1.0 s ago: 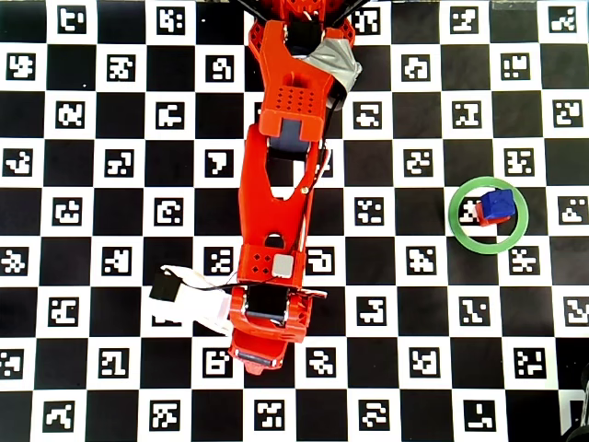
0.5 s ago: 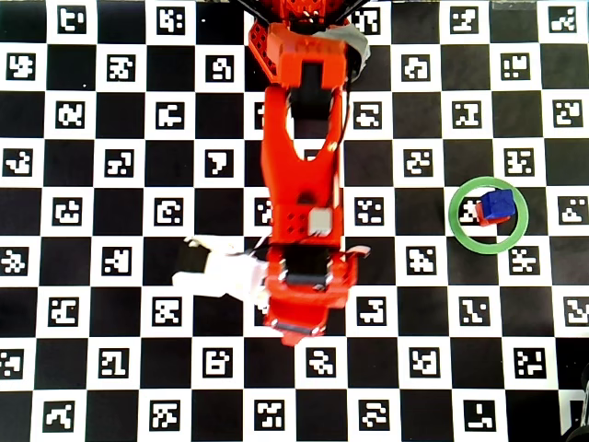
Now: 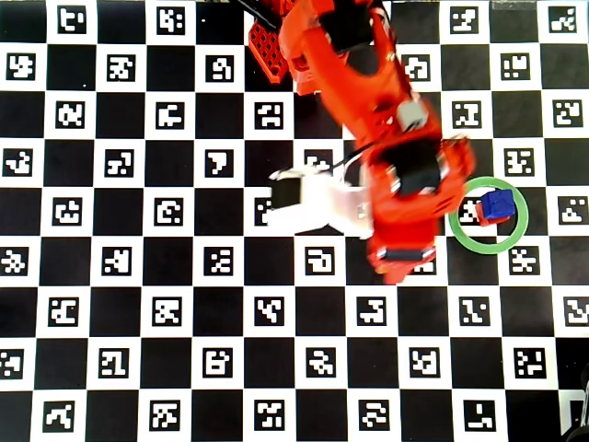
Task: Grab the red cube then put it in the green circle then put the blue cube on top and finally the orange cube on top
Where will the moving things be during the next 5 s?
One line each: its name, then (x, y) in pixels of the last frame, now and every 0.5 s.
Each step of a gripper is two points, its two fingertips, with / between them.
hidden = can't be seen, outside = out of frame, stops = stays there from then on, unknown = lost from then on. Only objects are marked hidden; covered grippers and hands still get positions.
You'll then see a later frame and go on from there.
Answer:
orange cube: hidden hidden (520, 170) (523, 181) (526, 190) (508, 201) stops
red robot gripper: (393, 280)/(394, 247) (462, 235)/(454, 203) (531, 191)/(514, 159) (532, 202)/(518, 170) (533, 211)/(521, 179) (514, 222)/(504, 189) (512, 223)/(503, 190) (509, 224)/(500, 191) (519, 247)/(500, 189) (514, 245)/(501, 187) (487, 232)/(476, 177)

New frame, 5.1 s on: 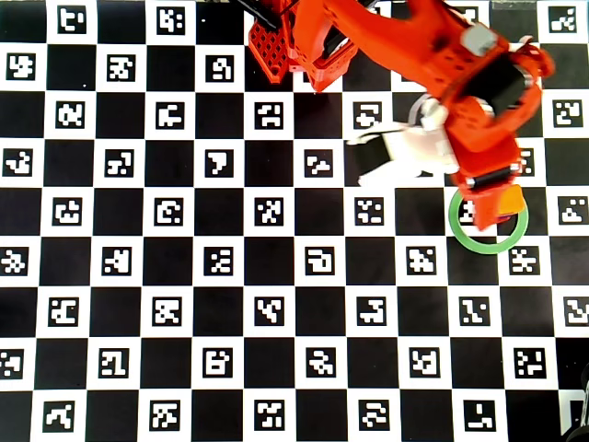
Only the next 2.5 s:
red robot gripper: (481, 229)/(469, 175) (381, 204)/(373, 189) (341, 195)/(333, 192) (319, 183)/(311, 180) (307, 172)/(299, 170) (300, 169)/(293, 168)

